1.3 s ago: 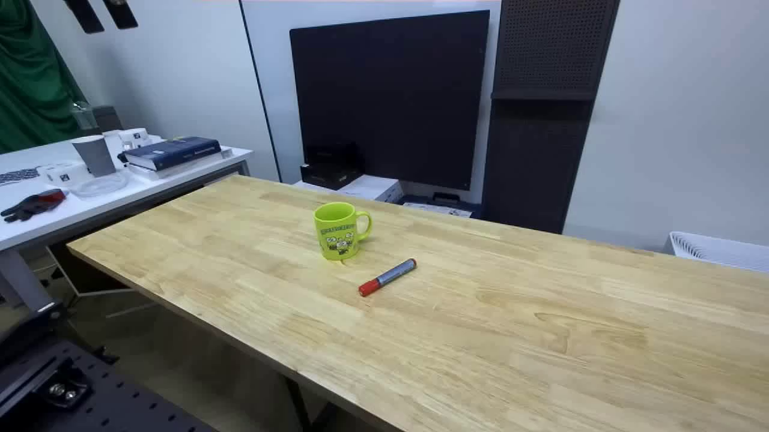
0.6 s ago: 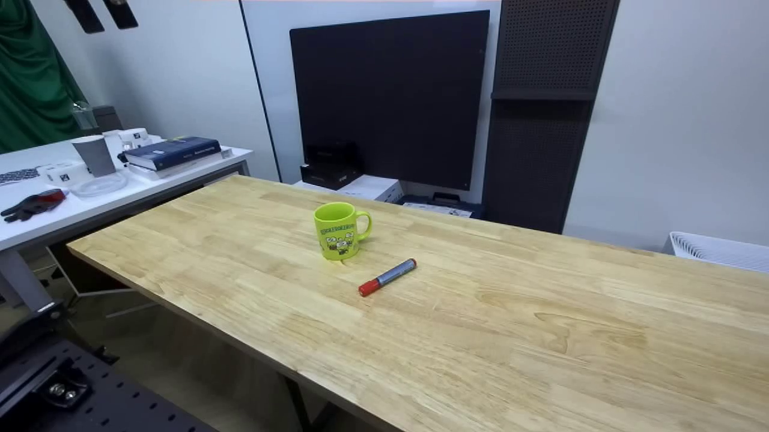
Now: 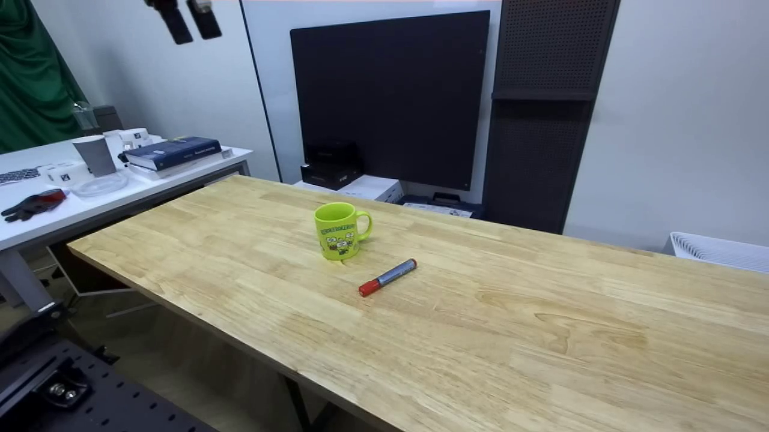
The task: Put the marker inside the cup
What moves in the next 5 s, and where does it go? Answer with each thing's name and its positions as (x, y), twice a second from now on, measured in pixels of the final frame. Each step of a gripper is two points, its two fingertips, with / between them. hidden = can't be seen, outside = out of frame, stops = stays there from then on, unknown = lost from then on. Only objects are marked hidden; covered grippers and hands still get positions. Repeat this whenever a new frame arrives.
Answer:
gray marker with red cap: (388, 277) (388, 277) (388, 277) (388, 277) (388, 277) (388, 277) (388, 277) (388, 277) (388, 274) (387, 271) (384, 261)
black two-finger gripper: (184, 42)/(211, 36) (274, 84)/(305, 89) (284, 93)/(315, 100) (328, 155)/(358, 173) (359, 201)/(388, 225) (365, 215)/(394, 237) (373, 240)/(399, 266) (379, 254)/(403, 278) (384, 258)/(403, 277) (389, 260)/(401, 273) (391, 257)/(397, 264)

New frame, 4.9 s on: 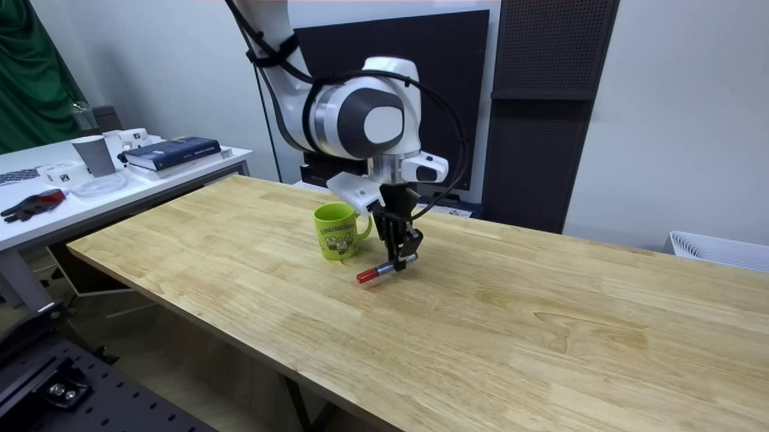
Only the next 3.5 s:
gray marker with red cap: (387, 268) (358, 217) (318, 174) (307, 177) (309, 187) (313, 197) (317, 206) (320, 214)
black two-finger gripper: (394, 263)/(400, 270) (367, 216)/(372, 222) (330, 178)/(332, 183) (316, 181)/(320, 186) (317, 191)/(321, 196) (317, 198)/(322, 203) (317, 205)/(323, 210) (317, 210)/(323, 216)

